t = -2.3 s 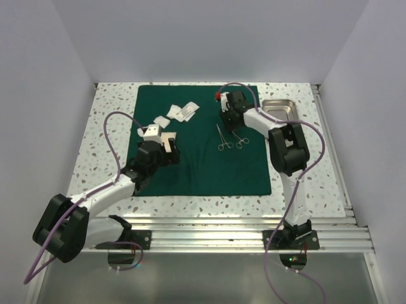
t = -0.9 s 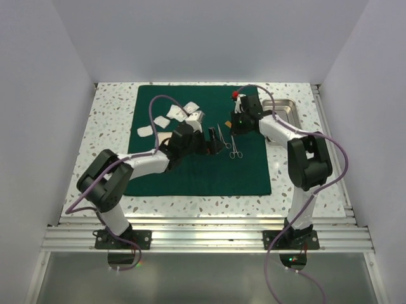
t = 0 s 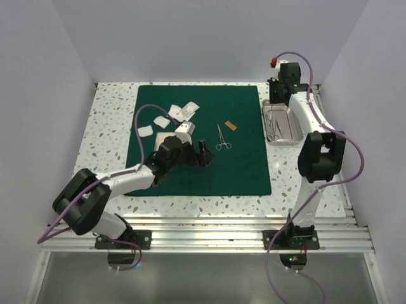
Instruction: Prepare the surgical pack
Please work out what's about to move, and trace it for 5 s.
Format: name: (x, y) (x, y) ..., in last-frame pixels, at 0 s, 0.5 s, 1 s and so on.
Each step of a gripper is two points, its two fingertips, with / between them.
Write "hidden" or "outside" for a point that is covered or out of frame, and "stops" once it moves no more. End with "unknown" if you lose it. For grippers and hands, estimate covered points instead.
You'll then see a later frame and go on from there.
steel scissors: (271, 120) (273, 126) (273, 130) stops
steel forceps: (222, 139) (222, 139) (222, 139) (222, 139) (222, 139) (222, 139) (222, 140) (220, 144) (219, 149) stops
robot's left gripper: (197, 151)/(213, 154) (194, 152)/(211, 156) (194, 152)/(211, 156) (192, 150)/(209, 154) (184, 147)/(202, 150) (183, 147)/(201, 150) (182, 148)/(201, 150) (185, 150)/(203, 153) (197, 148)/(213, 152) (202, 151)/(218, 153) (206, 146)/(223, 147)
robot's right gripper: (272, 100)/(272, 100) (272, 113)/(272, 113) (275, 114)/(277, 114) (264, 116)/(269, 116) (215, 125)/(228, 123) (214, 131)/(226, 129) (217, 135)/(223, 134) (218, 138)/(219, 138) (215, 145)/(215, 145) (225, 145)/(230, 146) (226, 151)/(231, 152)

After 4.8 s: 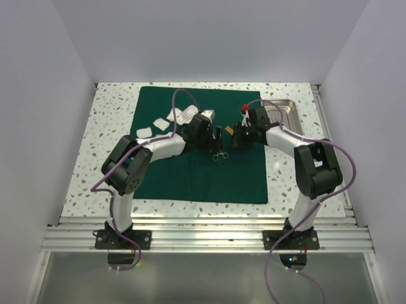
robot's left gripper: (205, 146)/(222, 147) (208, 147)/(221, 147) (215, 150)/(217, 150) (216, 150)/(216, 150) (217, 151)/(217, 151) (210, 154)/(216, 154) (203, 157)/(211, 157) (207, 156)/(209, 156) stops
robot's right gripper: (229, 147)/(234, 148) (224, 152)/(230, 154) (222, 154)/(226, 155) (220, 155)/(223, 157) (222, 155)/(228, 157) (223, 156)/(229, 158) (220, 157)/(227, 159) (217, 159)/(223, 160) (217, 160)/(220, 160) stops

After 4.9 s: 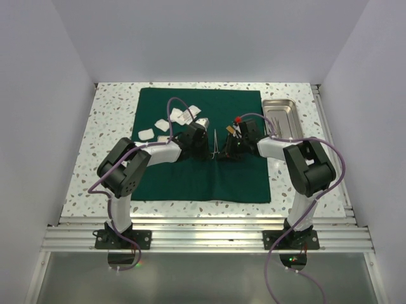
steel forceps: (216, 146) (219, 143) (234, 131) (276, 108) (278, 121) (277, 126) (277, 128) (277, 129) hidden hidden hidden
robot's left gripper: (209, 155)/(209, 155) (198, 157)/(204, 157) (190, 152)/(197, 153) (183, 157)/(191, 158) (183, 158)/(191, 159) (183, 157)/(191, 158) (182, 154)/(190, 155) (169, 151)/(182, 152) (164, 153)/(177, 153) stops
robot's right gripper: (217, 158)/(219, 159) (218, 153)/(218, 153) (233, 141)/(233, 141) (278, 115)/(278, 115) (279, 126)/(279, 126) (278, 130)/(279, 131) (274, 129)/(282, 131) (242, 122)/(253, 120) (232, 127)/(242, 124) (230, 132)/(238, 129) (233, 131)/(234, 131)

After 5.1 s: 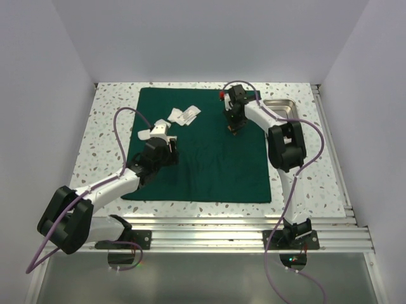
orange bandage strip: (232, 130) (267, 117) (274, 125) (274, 127) hidden hidden (274, 127) (274, 127) hidden (274, 127) (274, 127)
beige glove pouch: (165, 148) (165, 148) (165, 148) (165, 148) (165, 148) (165, 148) (165, 148) (168, 147) (193, 135) (251, 112) (275, 115)
robot's left gripper: (164, 153)/(177, 153) (164, 153)/(177, 153) (164, 153)/(178, 153) (163, 153)/(177, 152) (148, 152)/(166, 148) (148, 151)/(162, 147) (155, 154)/(161, 152) (156, 152)/(162, 151) (150, 148)/(159, 145) (152, 148)/(162, 145) (153, 148)/(163, 146)
robot's right gripper: (233, 131)/(233, 131) (263, 116)/(263, 116) (277, 125)/(280, 125) (266, 123)/(275, 124) (213, 128)/(226, 127) (181, 134)/(191, 138) (171, 139)/(176, 142) (171, 139)/(171, 139) (195, 126)/(195, 126) (267, 106)/(267, 106) (286, 113)/(286, 113)

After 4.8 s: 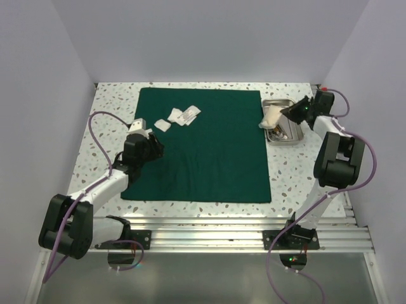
beige glove pouch: (271, 117) (281, 110) (280, 112) hidden hidden (281, 113) stops
white gauze square: (145, 134) (145, 134) (145, 134) hidden hidden hidden (147, 134) (150, 131) (163, 125) (178, 143) (183, 158)
robot's left gripper: (153, 148)/(163, 146) (154, 148)/(164, 146) (153, 148)/(164, 146) (148, 147)/(162, 143) (141, 138)/(155, 132) (137, 137)/(147, 131) (144, 135)/(144, 135) (149, 133)/(149, 133) (160, 123)/(160, 123) (177, 144)/(177, 144) (180, 159)/(180, 159)
robot's right gripper: (282, 112)/(282, 112) (293, 107)/(293, 107) (290, 104)/(292, 111) (279, 104)/(284, 113) (253, 103)/(261, 109) (241, 107)/(248, 111) (240, 108)/(246, 112) (203, 119)/(208, 121) (189, 124)/(195, 125) (206, 130)/(213, 131) (204, 137)/(210, 138)

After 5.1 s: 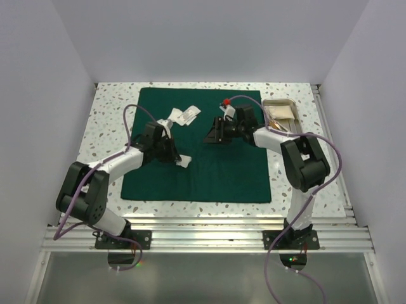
white gauze square: (183, 161) (183, 161) (183, 161) (183, 161) (236, 126) (270, 119) (279, 127) (279, 132) stops
robot's left gripper: (180, 159)/(180, 159) (175, 154)/(181, 153) (158, 151)/(163, 149) (158, 151)/(163, 149) (158, 154)/(163, 153) (158, 152)/(163, 151) (158, 152)/(163, 150) (156, 138)/(164, 134) (158, 128)/(166, 124) (154, 140)/(162, 136) (154, 141)/(162, 137)
robot's right gripper: (202, 142)/(208, 143) (192, 146)/(198, 146) (183, 158)/(189, 155) (186, 159)/(186, 159) (231, 121)/(231, 121) (278, 116)/(278, 116) (278, 117)/(285, 124) (236, 111)/(244, 114) (199, 118)/(206, 122) (188, 115)/(193, 120) (187, 114)/(190, 118)

